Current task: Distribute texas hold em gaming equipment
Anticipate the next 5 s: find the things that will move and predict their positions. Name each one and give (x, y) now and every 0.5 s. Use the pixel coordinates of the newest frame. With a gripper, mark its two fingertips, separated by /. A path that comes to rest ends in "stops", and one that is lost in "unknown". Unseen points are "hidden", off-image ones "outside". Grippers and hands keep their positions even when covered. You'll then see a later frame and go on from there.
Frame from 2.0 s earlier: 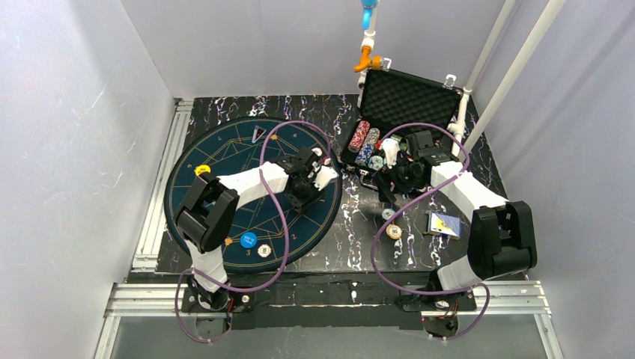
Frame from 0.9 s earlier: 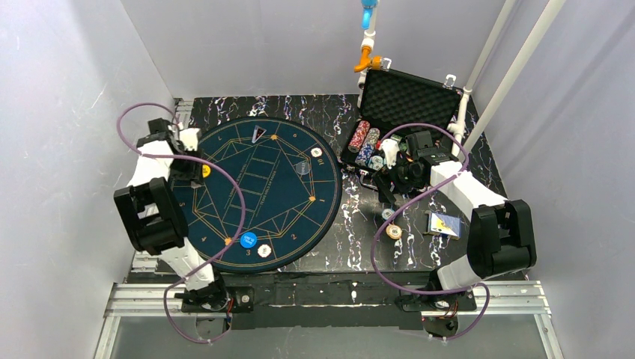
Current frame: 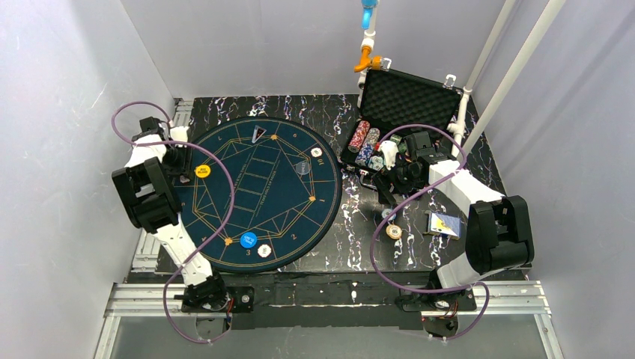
white poker chip: (388, 213) (388, 213) (388, 213) (388, 213) hidden hidden hidden hidden hidden hidden (312, 204)
white poker chip: (388, 214) (388, 214) (388, 214) (388, 214) hidden hidden hidden hidden hidden hidden (312, 205)
left gripper: (180, 178)/(189, 179) (179, 178)/(191, 179) (170, 166)/(192, 168) (215, 173)/(237, 178) (219, 178)/(241, 182) (219, 178)/(241, 182) (219, 178)/(241, 182) (219, 178)/(241, 182) (214, 169)/(236, 168) stops
right gripper: (381, 199)/(394, 206) (381, 199)/(394, 206) (381, 199)/(394, 206) (375, 210)/(389, 219) (369, 216)/(384, 223) (374, 208)/(384, 215) (378, 208)/(387, 214) (375, 213)/(384, 219) (336, 195)/(345, 200) (307, 205)/(317, 210) (315, 201)/(329, 207)

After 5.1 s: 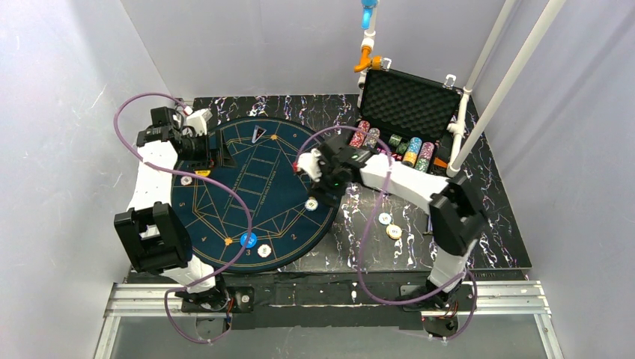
white poker chip: (385, 218) (385, 218) hidden hidden hidden hidden (353, 185) hidden hidden hidden hidden
right gripper: (317, 200)/(332, 206) (366, 211)/(381, 218) (370, 214)/(383, 221) (370, 216)/(380, 222) (362, 207)/(372, 212) (345, 187)/(355, 192) (324, 168)/(335, 174) (341, 185)/(353, 191) (342, 188)/(354, 194) (346, 195)/(356, 200) (345, 203)/(355, 208)

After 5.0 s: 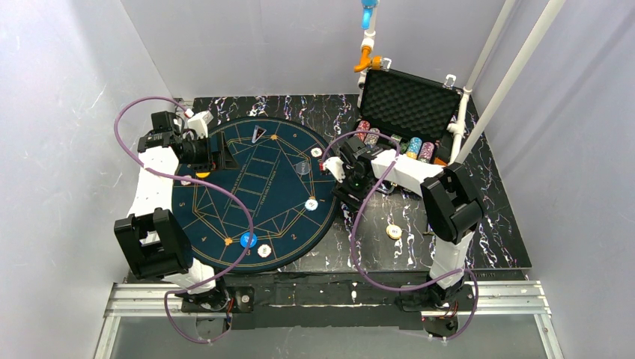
left gripper: (214, 170)/(238, 167) (214, 170)/(238, 167) (214, 170)/(238, 167) (214, 170)/(238, 167) (214, 170)/(238, 167) (214, 170)/(238, 167) (214, 170)/(237, 167) (225, 173)/(247, 172) (258, 182)/(278, 190) (297, 205)/(308, 210) (301, 203)/(310, 208)
right gripper: (345, 203)/(355, 208) (341, 205)/(351, 210) (338, 199)/(348, 204) (335, 193)/(345, 198) (322, 174)/(332, 179) (315, 164)/(325, 169) (314, 162)/(324, 167) (319, 164)/(334, 171) (350, 169)/(365, 177) (374, 203)/(388, 209) (376, 200)/(390, 206)

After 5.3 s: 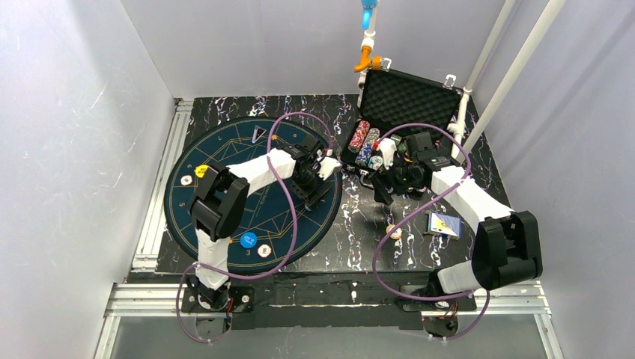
left gripper: (304, 202)/(312, 207) (306, 200)/(313, 203) (306, 200)/(314, 204) (307, 199)/(314, 203) (294, 195)/(303, 199) (290, 191)/(301, 197) (301, 192)/(311, 197) (305, 195)/(315, 199) (299, 196)/(309, 200) (287, 196)/(295, 200) (254, 223)/(262, 227)

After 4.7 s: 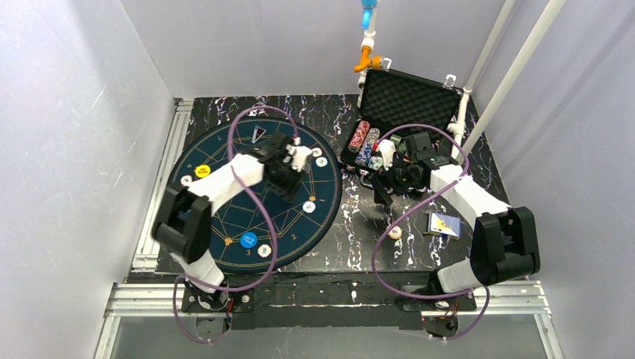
white poker chip: (309, 206) (309, 206) (309, 206) (309, 206) (309, 206) (309, 206) hidden hidden hidden hidden (212, 191)
left gripper: (282, 196)/(290, 200) (237, 239)/(245, 244) (231, 256)/(239, 260) (235, 257)/(243, 260) (240, 257)/(249, 260) (252, 242)/(263, 246) (280, 219)/(293, 223) (300, 209)/(311, 213) (303, 207)/(312, 211) (277, 201)/(286, 204) (220, 191)/(229, 193)

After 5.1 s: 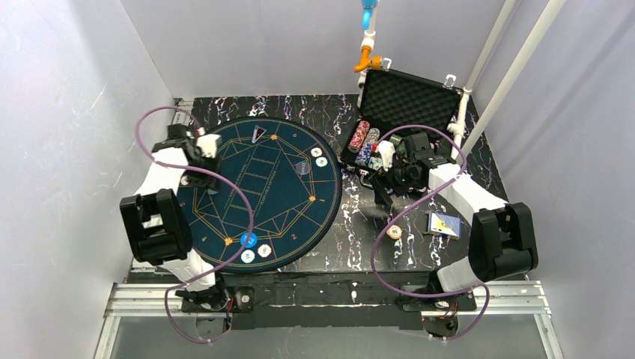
white poker chip: (212, 191) hidden hidden hidden (187, 168) (187, 168) hidden hidden hidden hidden (187, 168)
left gripper: (207, 188)/(217, 190) (183, 177)/(193, 179) (178, 169)/(189, 171) (178, 166)/(192, 168) (179, 162)/(198, 165) (205, 164)/(226, 167) (226, 175)/(247, 178) (227, 176)/(249, 177) (227, 176)/(249, 177) (226, 174)/(248, 175) (222, 171)/(245, 170)
right gripper: (376, 200)/(390, 206) (376, 202)/(390, 208) (376, 203)/(391, 209) (377, 204)/(391, 210) (378, 204)/(393, 210) (385, 214)/(401, 220) (379, 230)/(397, 238) (377, 233)/(393, 241) (378, 232)/(388, 238) (367, 221)/(378, 227) (345, 207)/(356, 212)

